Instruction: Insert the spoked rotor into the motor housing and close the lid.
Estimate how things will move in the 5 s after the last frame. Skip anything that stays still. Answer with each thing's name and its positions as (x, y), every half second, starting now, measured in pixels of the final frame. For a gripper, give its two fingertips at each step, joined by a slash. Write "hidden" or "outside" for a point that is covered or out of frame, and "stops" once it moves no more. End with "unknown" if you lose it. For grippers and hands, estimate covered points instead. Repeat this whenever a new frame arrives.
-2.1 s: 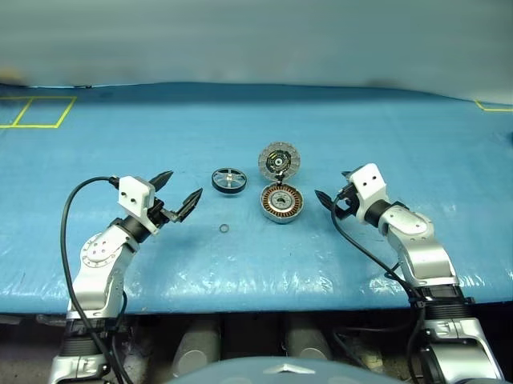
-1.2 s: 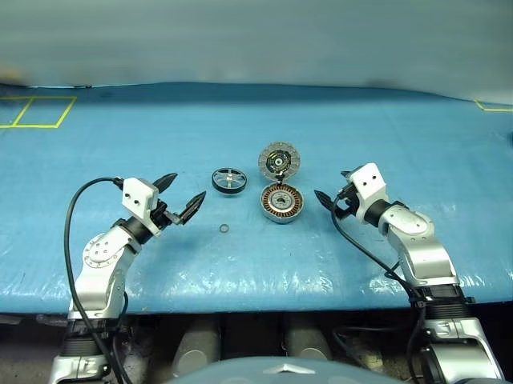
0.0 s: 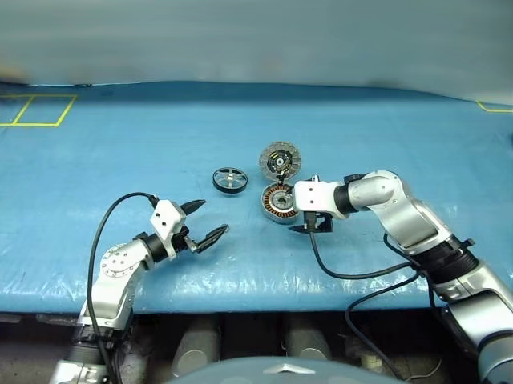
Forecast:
motor housing with copper coils: (281, 203) (281, 204) (278, 208) (263, 220) stops
round motor lid: (279, 161) (279, 161) (275, 165) (260, 176) (258, 179) (260, 178) stops
small metal ring washer: (224, 228) (224, 228) (224, 228) (224, 228) (224, 228) (224, 228) (225, 226) (230, 222) (232, 217) (232, 211) (223, 215)
left gripper: (206, 201)/(228, 226) (204, 201)/(227, 225) (201, 201)/(224, 224) (201, 200)/(224, 223) (202, 201)/(225, 224) (205, 208)/(227, 231) (212, 216)/(230, 238) (220, 214)/(233, 230) (225, 211)/(236, 223) (230, 208)/(237, 215) (221, 213)/(228, 218)
right gripper: (286, 192)/(288, 228) (279, 200)/(285, 230) (279, 208)/(281, 227) (264, 219)/(266, 242) (258, 218)/(259, 242) (265, 205)/(261, 230) (279, 190)/(270, 216) (277, 189)/(268, 215) (274, 190)/(265, 216) (274, 192)/(265, 219) (301, 211)/(290, 232)

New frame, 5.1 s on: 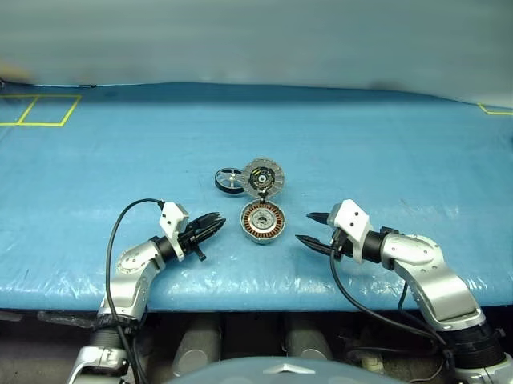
small metal ring washer: (221, 216) (246, 212) (265, 215) (263, 218) stops
left gripper: (220, 214)/(226, 219) (246, 207)/(250, 216) (267, 210)/(269, 221) (264, 205)/(269, 223) (248, 214)/(252, 223) (234, 221)/(237, 223) (231, 221)/(234, 223) (232, 224)/(234, 226) (232, 225)/(234, 227) (230, 223)/(233, 225) (228, 222)/(231, 224)
right gripper: (306, 215)/(295, 235) (298, 226)/(288, 248) (293, 229)/(283, 250) (292, 228)/(283, 249) (279, 217)/(274, 227) (266, 211)/(264, 214) (260, 214)/(259, 218) (260, 212)/(258, 215) (259, 208)/(258, 212) (258, 210)/(257, 214) (257, 212)/(256, 216)

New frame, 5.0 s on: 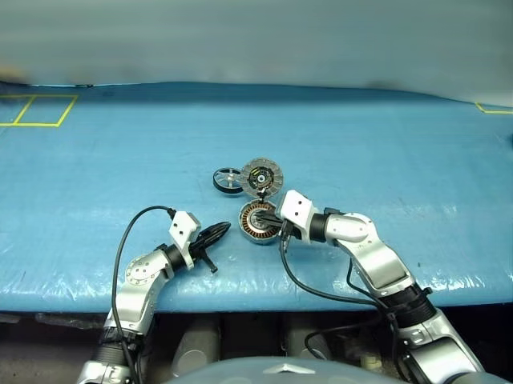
left gripper: (228, 222)/(231, 224) (225, 219)/(227, 221) (220, 215)/(222, 217) (217, 203)/(219, 206) (214, 185)/(217, 193) (211, 168)/(214, 179) (214, 156)/(216, 170) (214, 160)/(216, 175) (220, 173)/(221, 187) (224, 177)/(224, 188) (226, 181)/(226, 188)
right gripper: (257, 212)/(256, 216) (258, 213)/(256, 217) (258, 212)/(256, 215) (260, 201)/(258, 204) (272, 206)/(270, 209) (284, 212)/(282, 214) (294, 212)/(291, 214) (300, 210)/(298, 212) (296, 212)/(294, 215) (294, 218)/(291, 220) (291, 220)/(289, 222)

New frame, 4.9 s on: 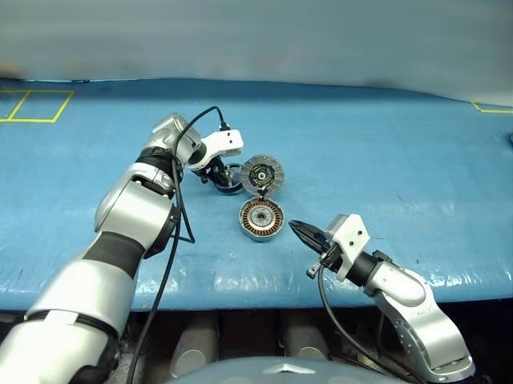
spoked rotor: (229, 178) (230, 178) (231, 179) (223, 179) (216, 174) (212, 172) (206, 173) (225, 179) (248, 191) (253, 199) (250, 204)
left gripper: (227, 180)/(227, 187) (222, 183)/(222, 190) (226, 186)/(225, 191) (212, 178)/(211, 183) (212, 178)/(210, 184) (206, 175)/(205, 180) (199, 175)/(198, 181) (217, 181)/(215, 187) (241, 192)/(238, 198) (245, 198)/(242, 204) (243, 203)/(240, 210)
right gripper: (291, 220)/(289, 222) (291, 220)/(289, 222) (289, 222)/(287, 224) (300, 218)/(298, 221) (302, 211)/(300, 213) (308, 209)/(306, 212) (316, 211)/(313, 213) (300, 221)/(298, 223) (293, 228)/(291, 230) (294, 227)/(292, 229) (296, 225)/(294, 227)

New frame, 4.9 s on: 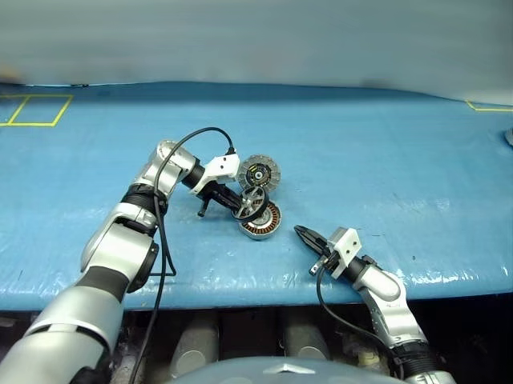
round motor lid: (260, 174) (260, 174) (260, 174) (260, 174) (260, 174) (260, 174) (257, 175) (257, 176) (249, 188) (245, 214) (249, 216)
spoked rotor: (250, 204) (252, 204) (254, 205) (255, 208) (259, 215) stops
left gripper: (243, 203)/(240, 210) (244, 203)/(241, 210) (246, 204)/(243, 210) (248, 206)/(244, 212) (256, 197)/(249, 210) (249, 187)/(247, 202) (232, 202)/(236, 216) (219, 208)/(226, 219) (219, 212)/(226, 222) (211, 214)/(219, 224) (212, 216)/(221, 226)
right gripper: (296, 226)/(294, 228) (297, 225)/(295, 227) (297, 224)/(295, 227) (298, 224)/(296, 226) (297, 224)/(295, 226) (304, 220)/(301, 222) (312, 173)/(309, 175) (269, 159)/(267, 162) (259, 181)/(257, 184) (251, 211)/(250, 215) (252, 197)/(247, 207)

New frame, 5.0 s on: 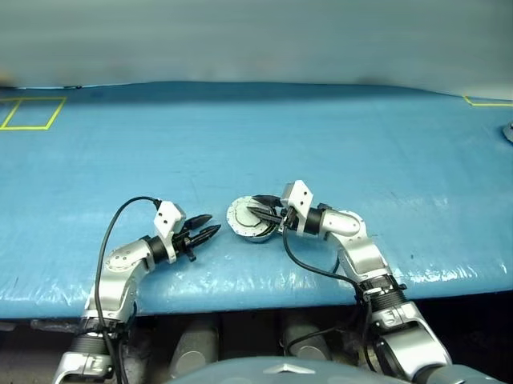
motor housing with copper coils: (256, 220) (257, 220) (259, 221) (261, 221) (259, 219) (261, 218) (262, 218) (265, 220) (264, 218) (264, 218) (263, 212)
round motor lid: (249, 216) (252, 216) (256, 215) (260, 217) (259, 216) (261, 215) (262, 215) (265, 216) (264, 215) (264, 215) (263, 208)
left gripper: (212, 216)/(221, 226) (217, 218)/(225, 228) (218, 218)/(226, 228) (219, 220)/(228, 229) (220, 221)/(228, 231) (229, 196)/(232, 200) (243, 206)/(245, 210) (244, 210)/(246, 213) (243, 215)/(245, 218) (243, 215)/(245, 218) (244, 210)/(247, 212)
right gripper: (252, 197)/(247, 207) (251, 196)/(241, 215) (253, 197)/(242, 218) (256, 199)/(245, 222) (255, 197)/(245, 222) (256, 198)/(247, 222) (258, 198)/(248, 222) (267, 194)/(251, 222) (290, 203)/(274, 210) (278, 210)/(274, 210) (281, 203)/(278, 203)

